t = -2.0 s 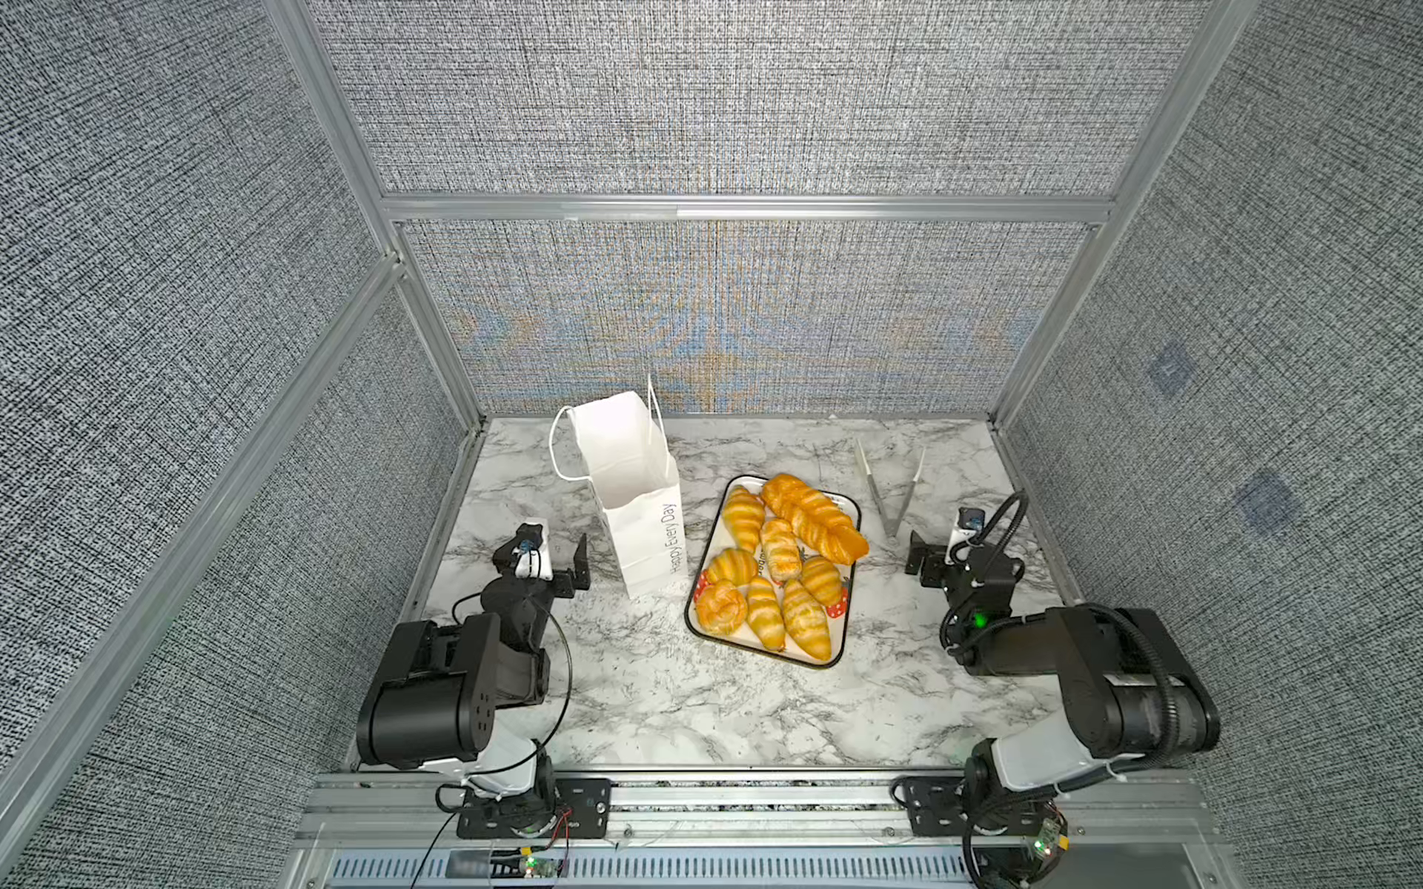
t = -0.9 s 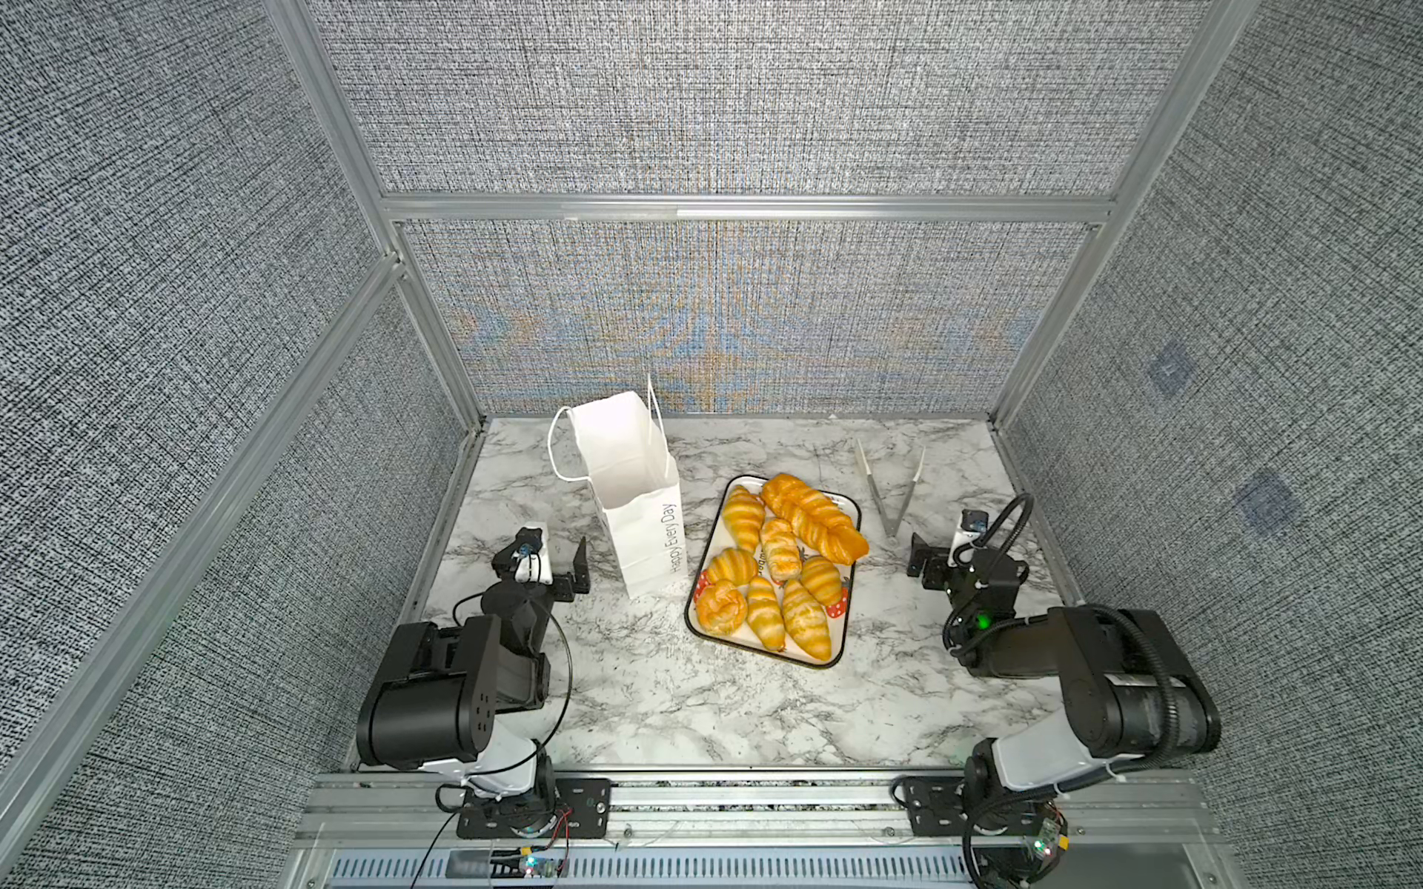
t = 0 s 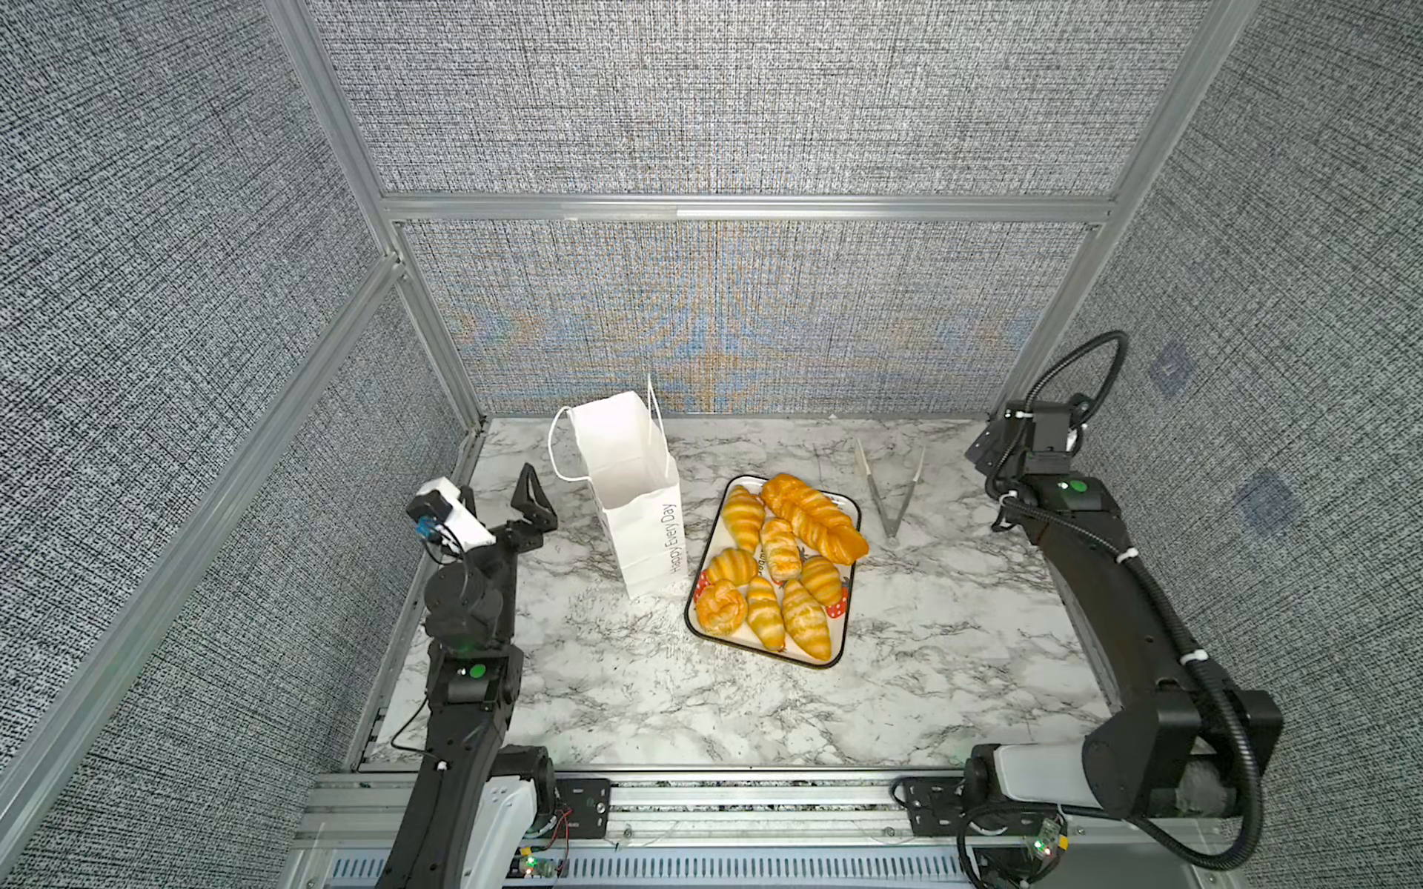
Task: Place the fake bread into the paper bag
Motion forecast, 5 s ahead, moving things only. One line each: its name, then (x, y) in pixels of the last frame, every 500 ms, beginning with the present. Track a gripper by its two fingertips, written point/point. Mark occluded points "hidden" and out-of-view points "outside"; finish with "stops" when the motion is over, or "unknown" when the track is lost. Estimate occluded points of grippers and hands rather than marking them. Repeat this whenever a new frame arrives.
left gripper: (465, 487)/(527, 462) (541, 453)/(571, 437) (571, 453)/(587, 440) (555, 468)/(568, 458) (550, 467)/(560, 459) (551, 466)/(559, 460) (551, 465)/(558, 461) stops
right gripper: (981, 431)/(1032, 433) (946, 445)/(1000, 449) (918, 460)/(974, 465) (905, 469)/(961, 474) (884, 481)/(939, 487) (869, 491)/(924, 494) (864, 495)/(917, 496) (863, 497)/(914, 498) (868, 499)/(913, 499) (876, 500)/(912, 500) (881, 500)/(913, 500)

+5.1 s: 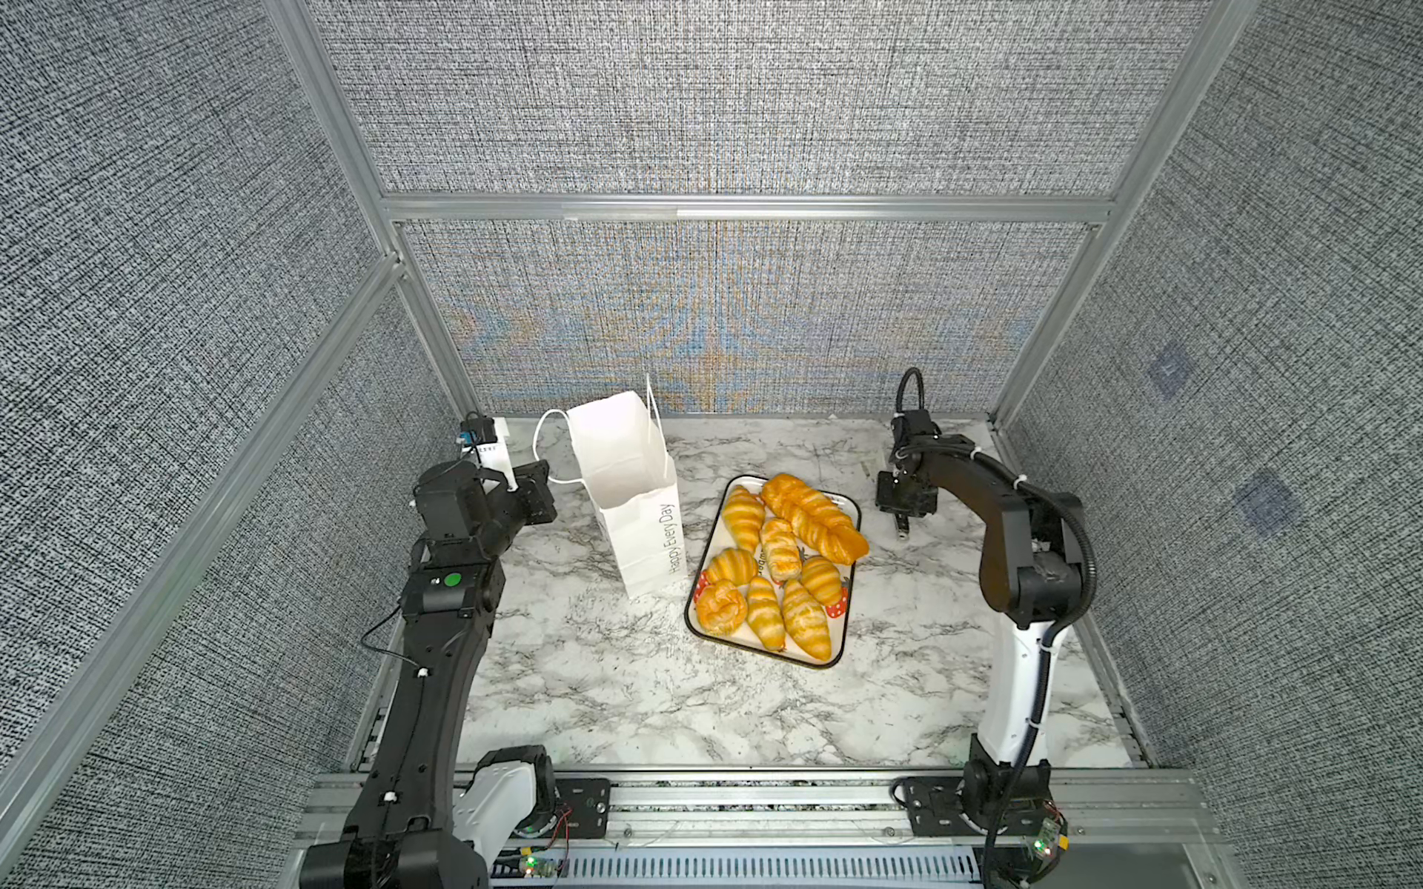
white-tipped metal tongs: (898, 478) (904, 472) (899, 480) (882, 502) (861, 516) (847, 526) (845, 525) (844, 523) (842, 526) (850, 518) (858, 505)
right gripper: (883, 500)/(914, 500) (886, 494)/(920, 494) (881, 502)/(915, 500) (873, 523)/(903, 516) (861, 535)/(885, 524) (851, 543)/(873, 532) (847, 542)/(869, 531) (846, 541)/(868, 530) (844, 542)/(864, 533) (853, 537)/(872, 528) (860, 527)/(878, 518)

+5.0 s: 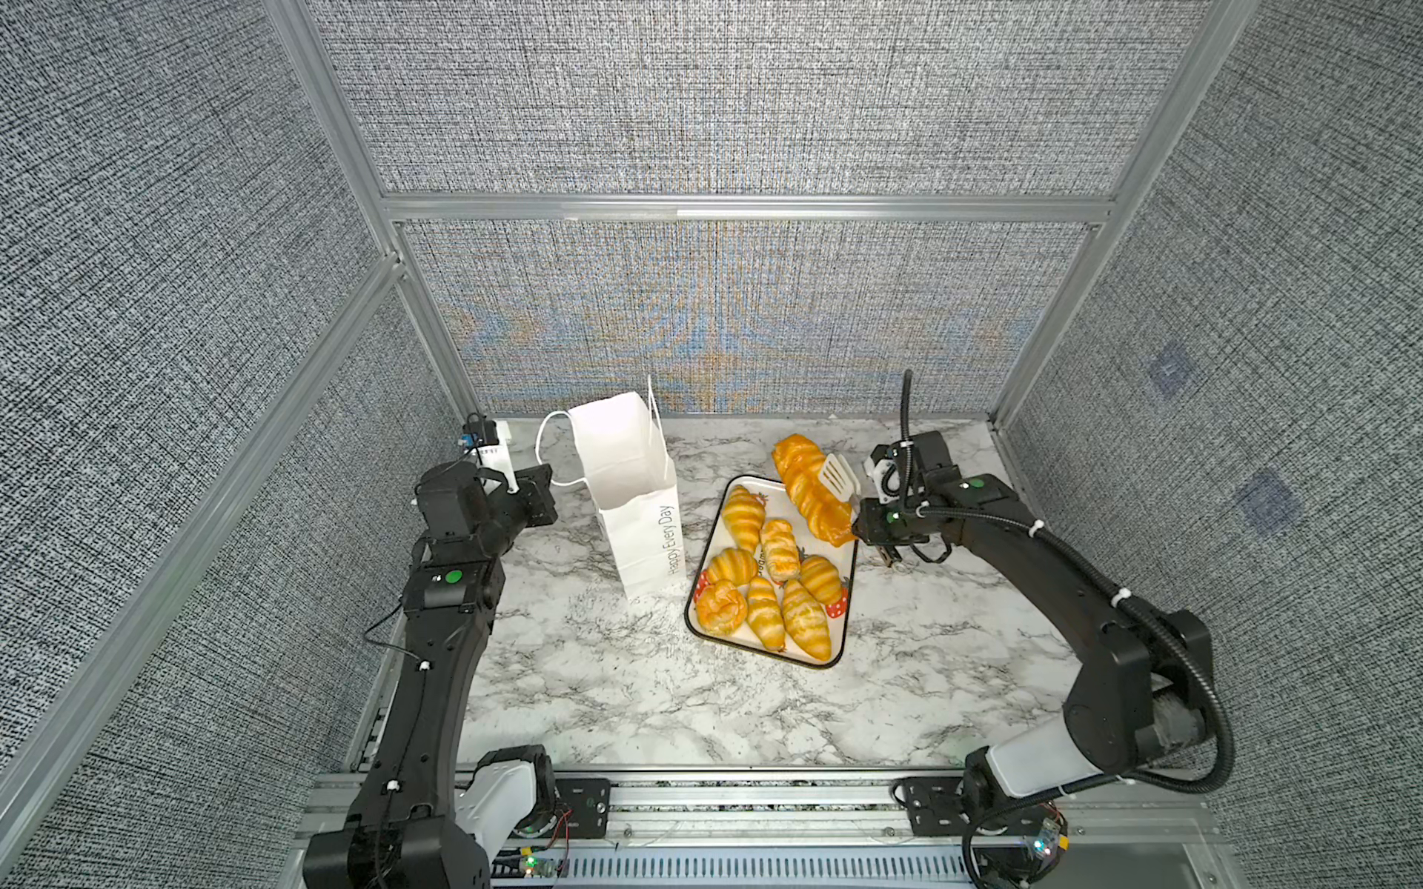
white-tipped metal tongs: (858, 505) (852, 473) (816, 451) (776, 429) (719, 421) (670, 428) (666, 443) (680, 457) (686, 465) (691, 462) (700, 450)
long braided bread loaf: (814, 489) (796, 444) (749, 413) (703, 384) (642, 374) (593, 380) (596, 404) (614, 421) (622, 446) (628, 495) (636, 520)
right gripper: (860, 527)/(878, 518) (852, 500)/(872, 489) (816, 489)/(838, 476) (776, 471)/(800, 458) (718, 458)/(742, 447) (668, 458)/(692, 447) (666, 472)/(688, 461) (678, 485)/(700, 474) (680, 491)/(707, 478) (675, 489)/(713, 471) (682, 480)/(724, 464)

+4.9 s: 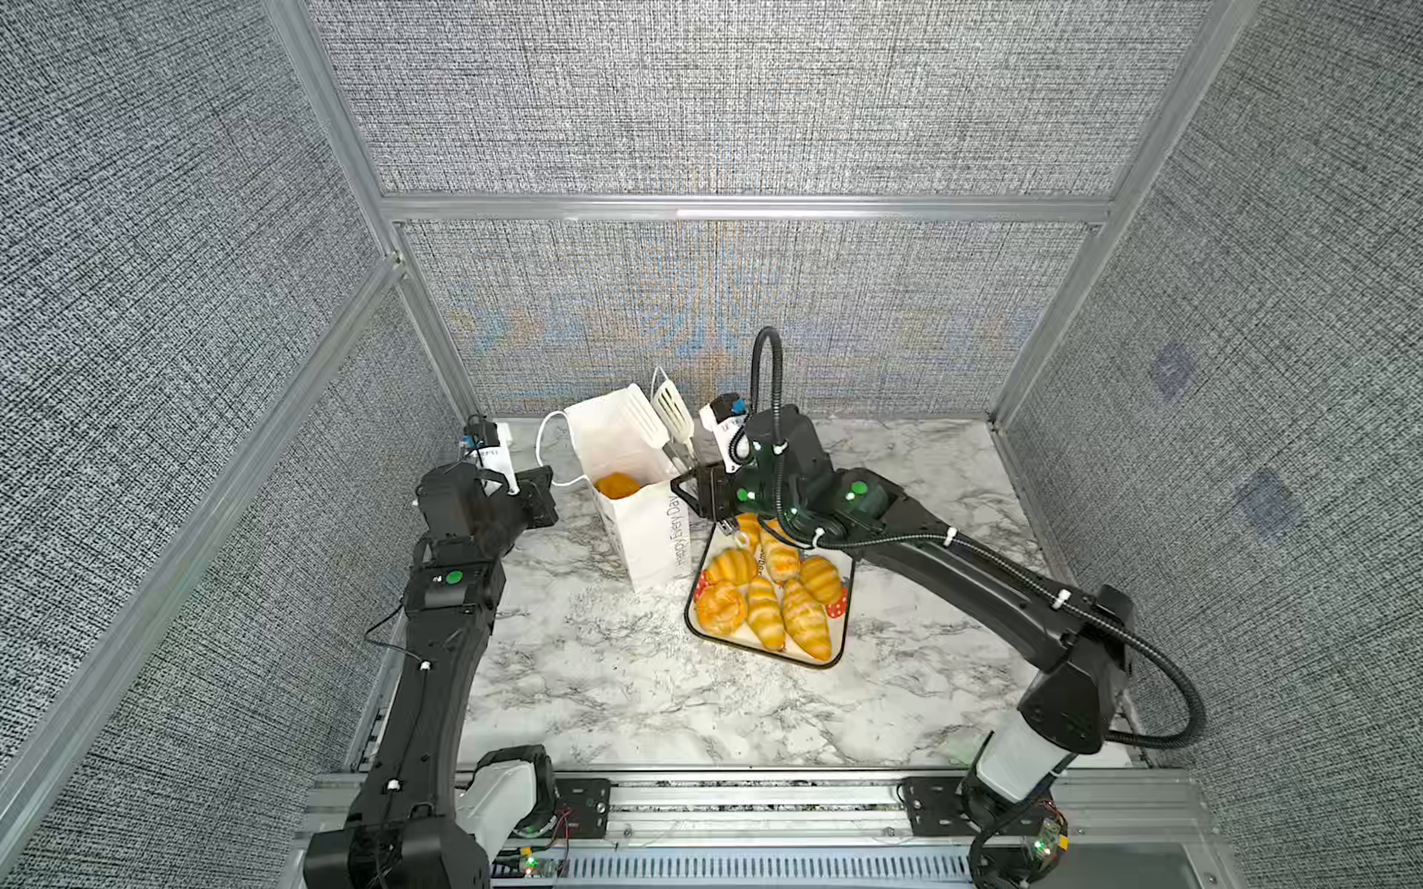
white-tipped metal tongs: (694, 456) (727, 429) (788, 446) (797, 483) (807, 521) (808, 543) (802, 553) (799, 559) stops
right gripper: (674, 485)/(716, 467) (716, 462)/(756, 451) (772, 478)/(811, 467) (785, 512)/(822, 501) (799, 546)/(833, 535) (802, 567)/(835, 556) (795, 576)/(829, 564) (792, 579)/(824, 570) stops

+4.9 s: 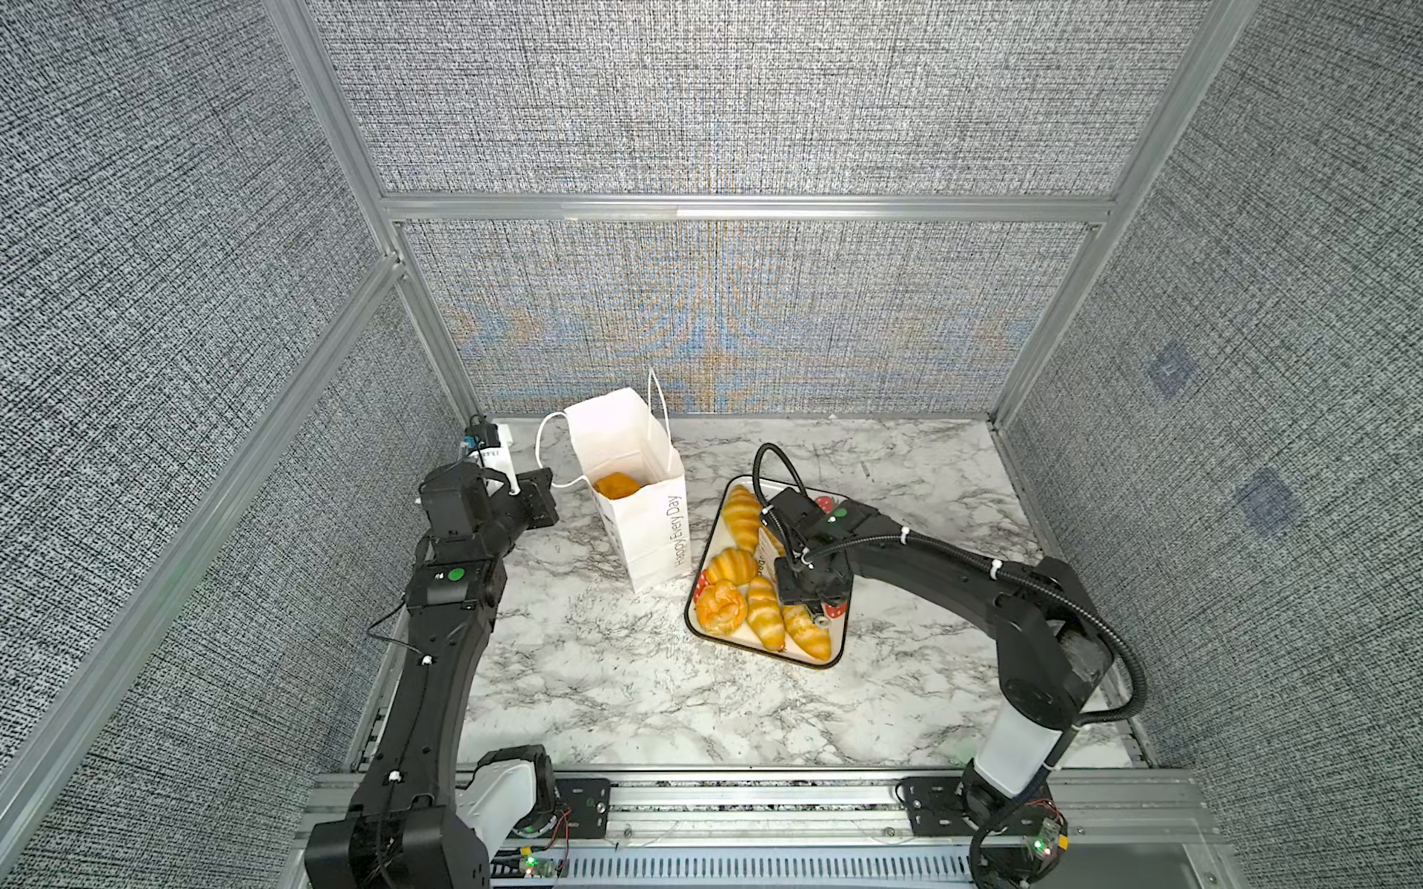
white-tipped metal tongs: (792, 560) (798, 553) (807, 535) (796, 507) (776, 483) (720, 477) (672, 472) (659, 478) (665, 487) (670, 485) (688, 476)
small striped croissant: (783, 540) (789, 530) (795, 500) (780, 464) (755, 434) (695, 424) (643, 418) (629, 432) (638, 451) (637, 485) (634, 489)
right gripper: (785, 582)/(814, 573) (792, 574)/(820, 565) (803, 561)/(830, 552) (793, 543)/(820, 536) (775, 528)/(802, 521) (725, 521)/(752, 512) (681, 516)/(707, 505) (666, 520)/(693, 509) (670, 527)/(700, 514) (668, 528)/(710, 508) (687, 520)/(729, 503)

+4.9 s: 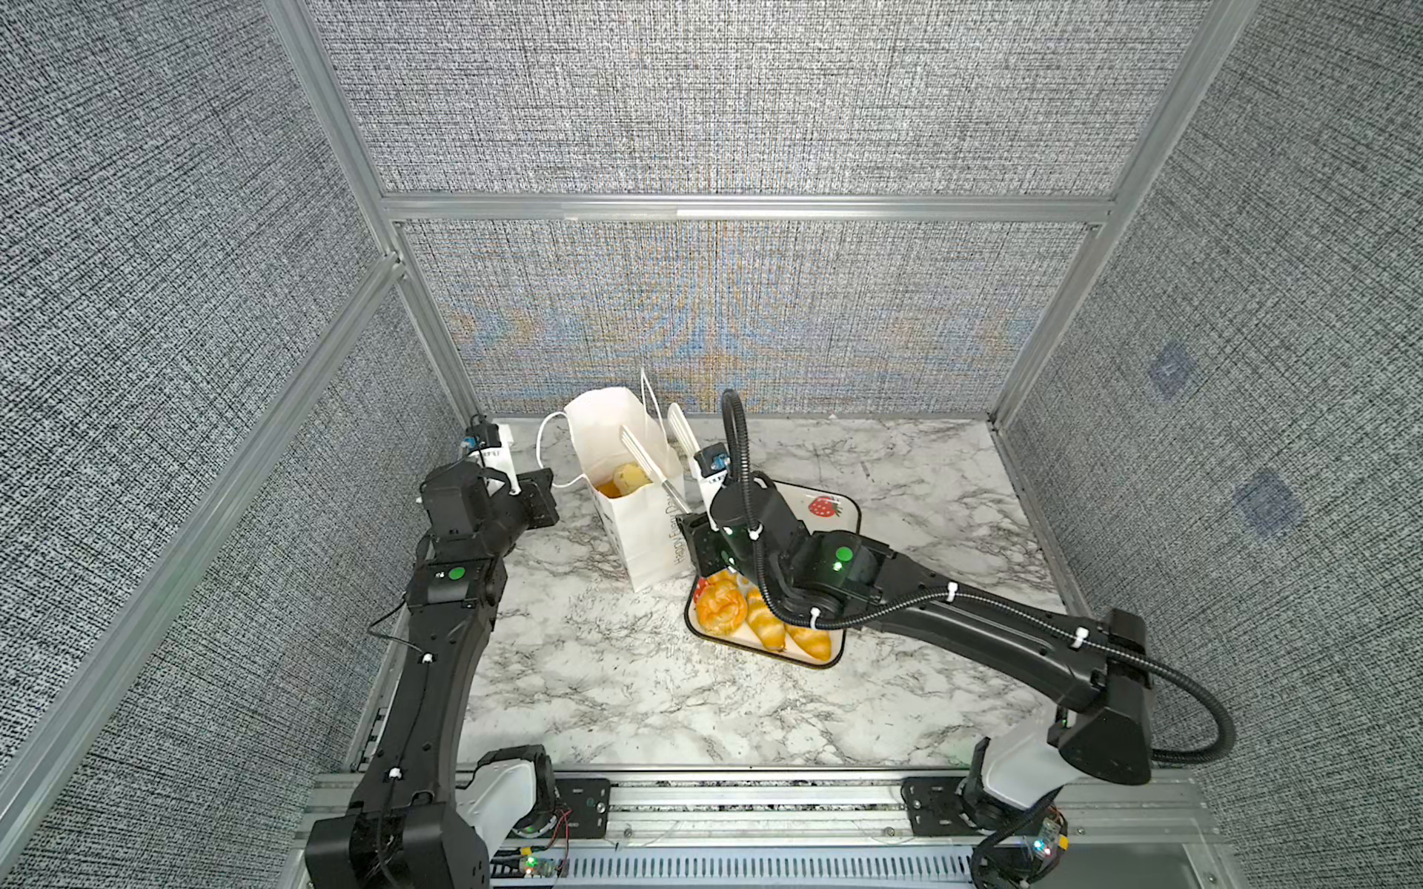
white-tipped metal tongs: (680, 478) (718, 467) (765, 469) (769, 490) (767, 510) (760, 527) (758, 538) stops
right gripper: (680, 522)/(723, 505) (711, 509)/(756, 496) (749, 505)/(796, 496) (751, 521)/(797, 511) (750, 537)/(796, 527) (747, 551)/(789, 542) (747, 560)/(784, 551) stops

